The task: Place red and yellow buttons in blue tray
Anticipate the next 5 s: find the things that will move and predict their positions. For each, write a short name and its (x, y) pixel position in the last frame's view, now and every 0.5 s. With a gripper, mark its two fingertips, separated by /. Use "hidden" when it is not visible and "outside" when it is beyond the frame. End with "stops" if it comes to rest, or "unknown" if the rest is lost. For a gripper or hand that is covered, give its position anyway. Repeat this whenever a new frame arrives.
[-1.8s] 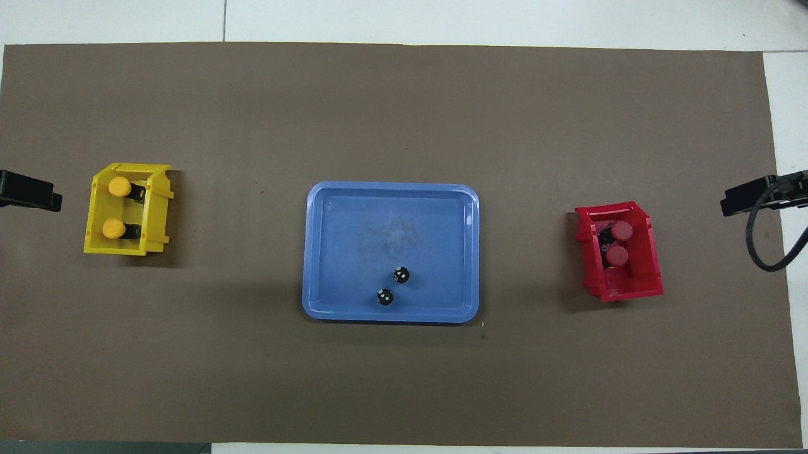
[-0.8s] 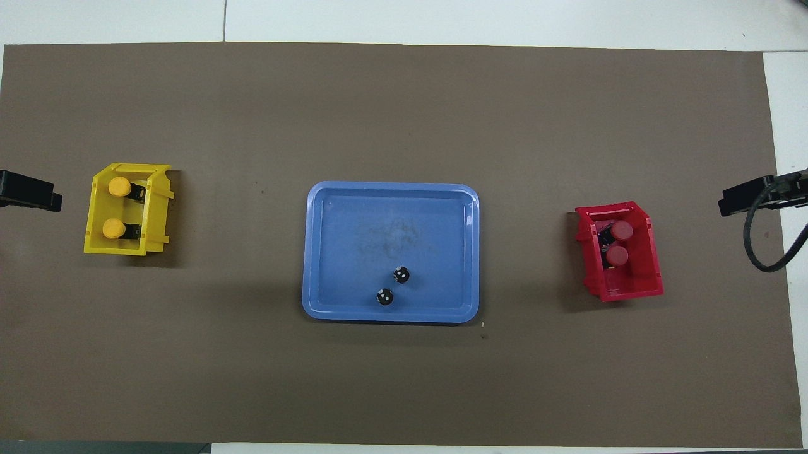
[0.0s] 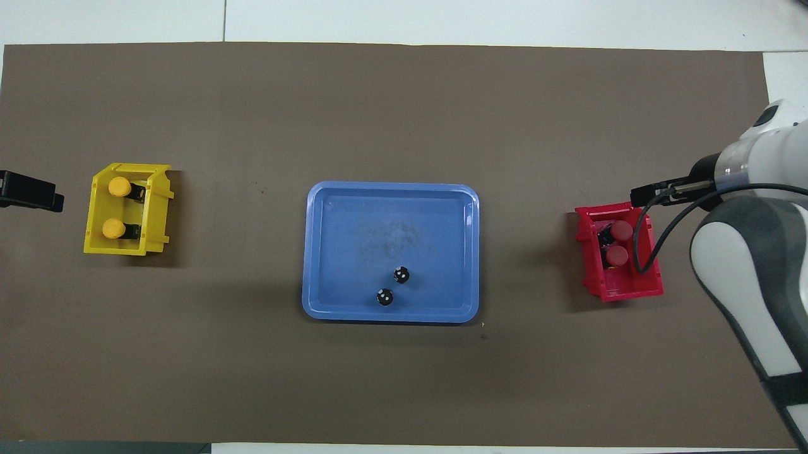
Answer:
red button: (617, 232) (617, 232) (617, 232) (617, 232) (611, 196) hidden hidden hidden (407, 233) stops
yellow button: (125, 189) (125, 189) (125, 189) (125, 189) (125, 189) (125, 189) (125, 189) (125, 189) (121, 180) (145, 141) hidden
robot's left gripper: (53, 202)/outside (56, 208)/outside (53, 212)/outside (49, 212)/outside (42, 196)/outside (97, 181)/(51, 183) (122, 176)/(86, 178) (134, 187)/(100, 189) (121, 178)/(100, 179) (142, 134)/(116, 134) (318, 191)/(295, 193)
robot's right gripper: (678, 192)/(635, 199) (644, 209)/(609, 213) (635, 220)/(602, 225) (627, 224)/(607, 226) (629, 184)/(606, 187) (454, 195)/(431, 194) (421, 211)/(400, 210) (420, 226)/(396, 226) (526, 174)/(473, 175) (680, 221)/(633, 228) (653, 236)/(615, 241)

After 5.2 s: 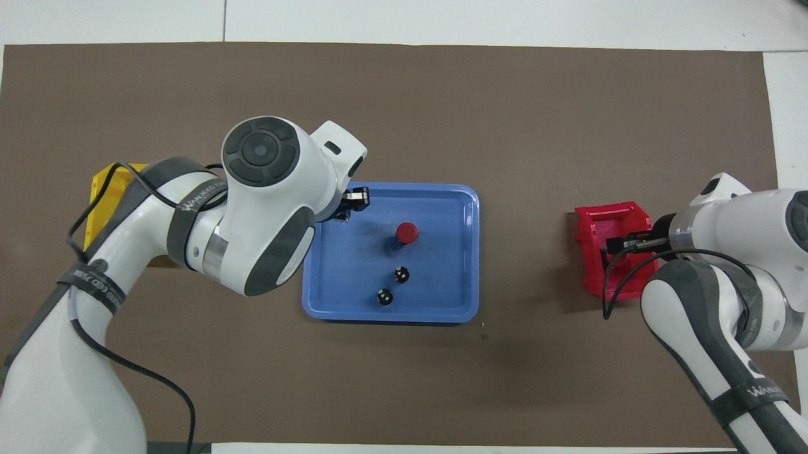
red button: (615, 256) (615, 256) (615, 256) (616, 252) (597, 224) (462, 216) hidden hidden (451, 228) stops
yellow button: hidden (120, 230) (120, 230) hidden (120, 230) (120, 230) (120, 230) (120, 230) (120, 230) (119, 227) (150, 212)
robot's left gripper: (344, 207)/(323, 210) (370, 227)/(350, 231) (373, 220)/(349, 225) (305, 197)/(249, 208) (85, 209)/(19, 202) (92, 195)/(48, 192) (125, 212)/(88, 211) (124, 219)/(88, 222) (128, 217)/(93, 221) (124, 219)/(103, 221) (91, 184)/(67, 186)
robot's right gripper: (649, 238)/(611, 243) (637, 242)/(602, 248) (636, 246)/(603, 252) (628, 249)/(609, 253) (638, 203)/(615, 208) (460, 212)/(438, 213) (466, 215)/(446, 216) (475, 216)/(438, 216) (651, 168)/(587, 161) outside/(754, 193) outside/(741, 196)

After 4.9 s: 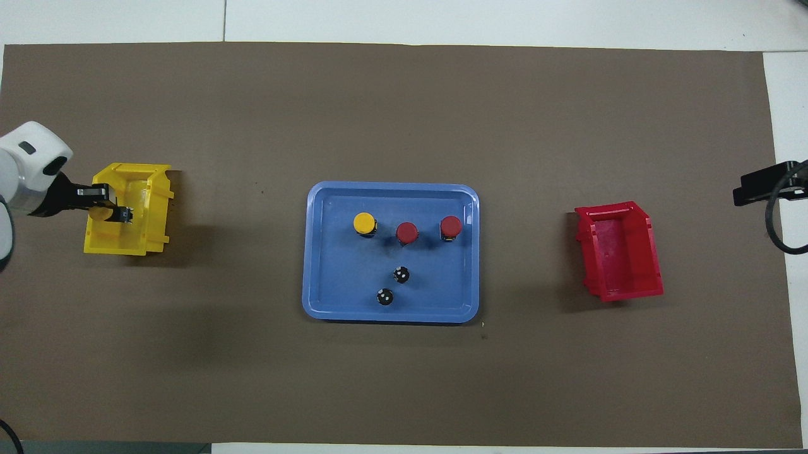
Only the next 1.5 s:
yellow button: (109, 212) (253, 214) (317, 222) (324, 228)
robot's left gripper: (109, 201)/(87, 203) (231, 170)/(207, 173) (328, 214)/(308, 216) (334, 217)/(309, 220)

